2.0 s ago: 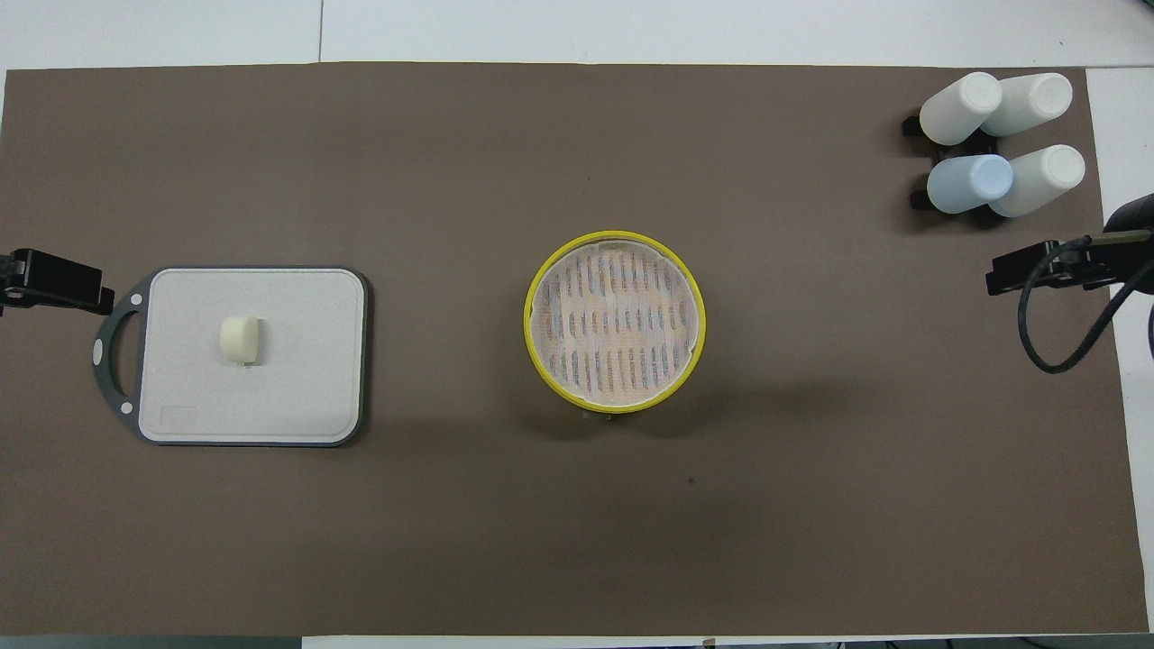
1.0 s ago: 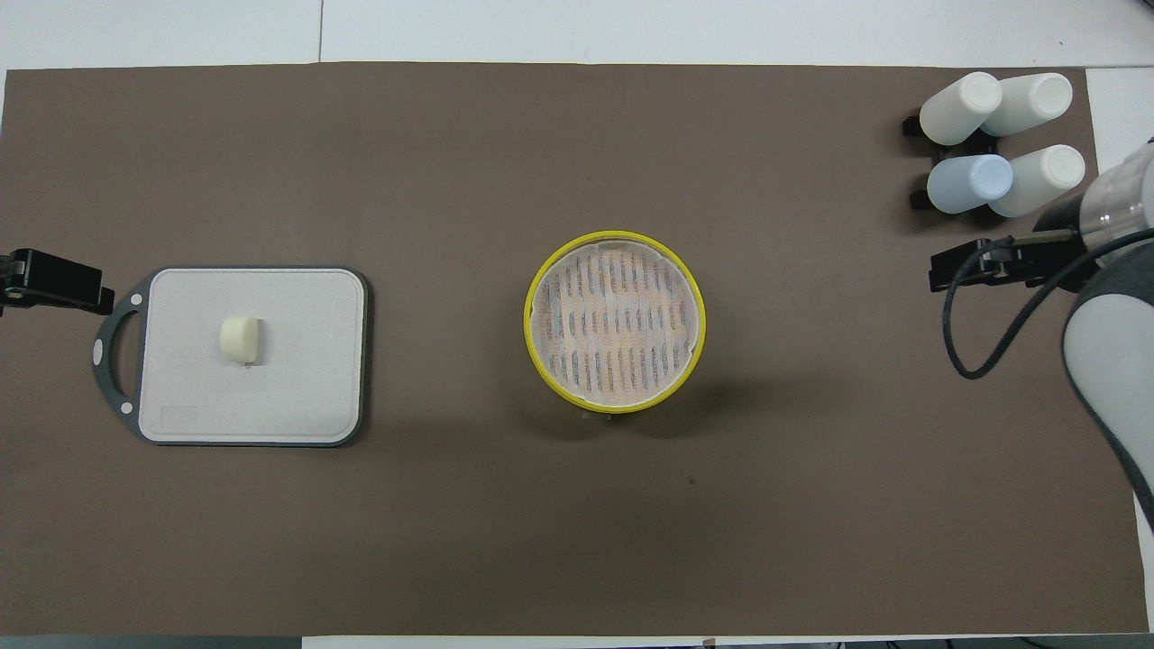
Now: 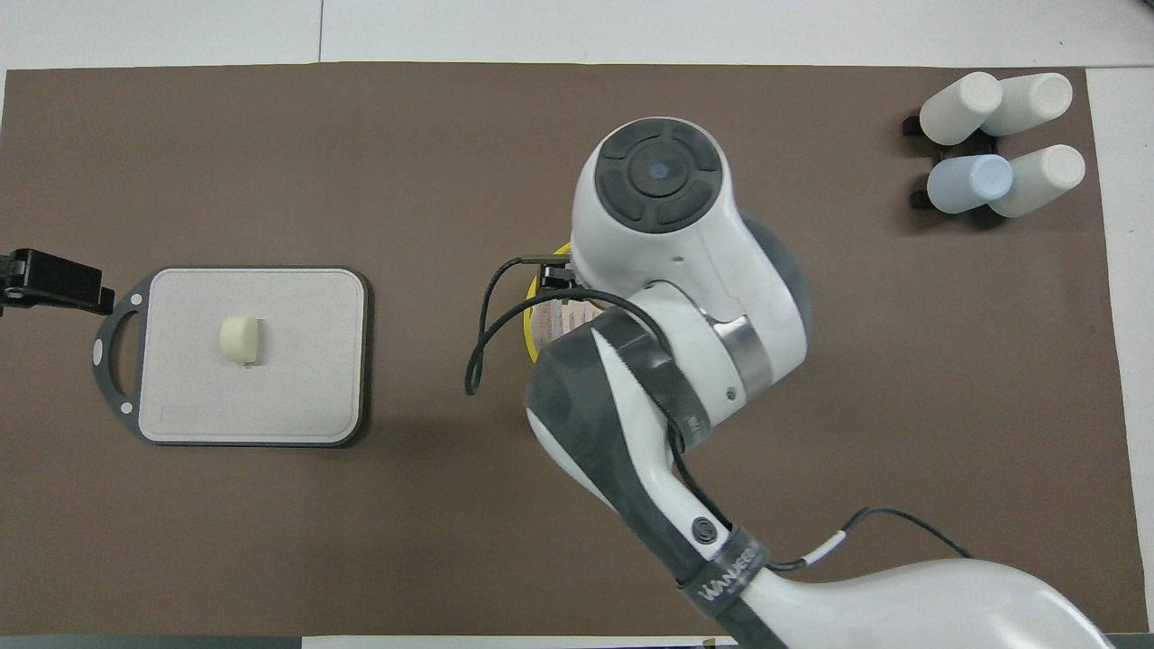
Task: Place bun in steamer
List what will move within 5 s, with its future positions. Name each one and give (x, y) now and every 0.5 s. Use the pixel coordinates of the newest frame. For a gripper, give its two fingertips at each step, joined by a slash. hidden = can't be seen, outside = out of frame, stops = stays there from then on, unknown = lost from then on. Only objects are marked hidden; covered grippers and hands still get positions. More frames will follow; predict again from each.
yellow-rimmed steamer lid: (615, 321) (615, 321) (615, 321) (639, 313) (745, 264) (889, 188) (972, 163) (986, 173) (984, 177) (982, 185) (981, 189)
robot's left gripper: (100, 301)/outside (100, 301)/outside (100, 301)/outside (102, 301)/outside (100, 301)/outside (114, 290)/(13, 293) (189, 308)/(104, 308) (234, 330)/(162, 326) (251, 331)/(183, 329) (258, 333)/(193, 331) (255, 335)/(206, 334)
robot's right gripper: (647, 300)/(568, 296) (559, 320)/(489, 311) (538, 318)/(498, 312) (535, 318)/(528, 317) (656, 251)/(648, 250) (819, 189)/(811, 191) (913, 190)/(906, 193) (916, 205)/(909, 207) (913, 210)/(906, 212) stops

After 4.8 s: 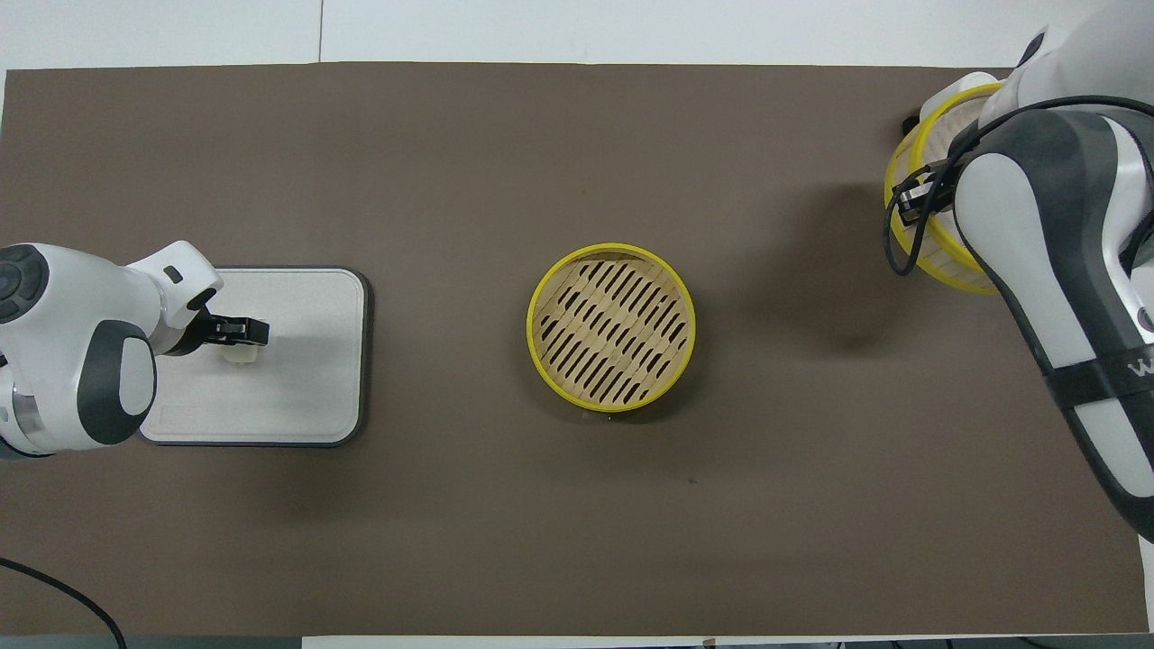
small white bun: (240, 339) (236, 341) (289, 298) (436, 284) hidden hidden hidden (608, 328) (608, 328) hidden hidden
yellow-rimmed steamer lid: (981, 189) (981, 189) (981, 189) (981, 189) (979, 191) (977, 194) (974, 196) (951, 211) (803, 281) (680, 319) (619, 328)
robot's left gripper: (257, 335)/(202, 334) (247, 336)/(220, 335) (244, 301)/(220, 302) (457, 264)/(430, 271) (603, 297)/(576, 303) (620, 320)/(592, 326) (634, 322)/(580, 334) (546, 232)/(475, 264) (244, 209)/(155, 240) (117, 292)/(12, 308) (107, 313)/outside
robot's right gripper: (913, 215)/(906, 217) (913, 215)/(906, 217) (913, 215)/(906, 217) (912, 216)/(905, 218) (908, 215)/(902, 216) (909, 220)/(902, 222) (908, 214)/(901, 216) (879, 225)/(872, 226) (733, 250)/(726, 249) (569, 303)/(563, 301) (535, 304)/(529, 302)

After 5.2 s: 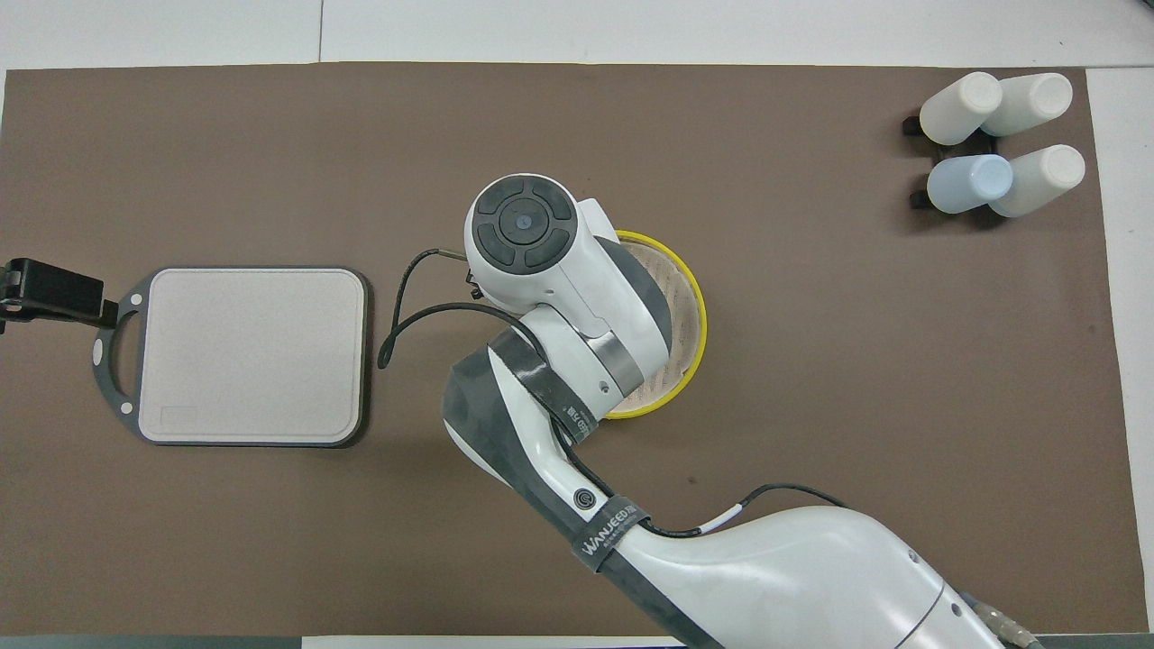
robot's right gripper: (531, 300)/(525, 298) (534, 301)/(528, 299) (534, 299)/(528, 297) (535, 299)/(529, 297) (553, 298)/(505, 282) (746, 237)/(660, 235) (981, 210)/(901, 229) (1056, 262)/(972, 277) (1077, 268)/(992, 281) (1091, 253)/(1002, 268) (1094, 253)/(1005, 268)

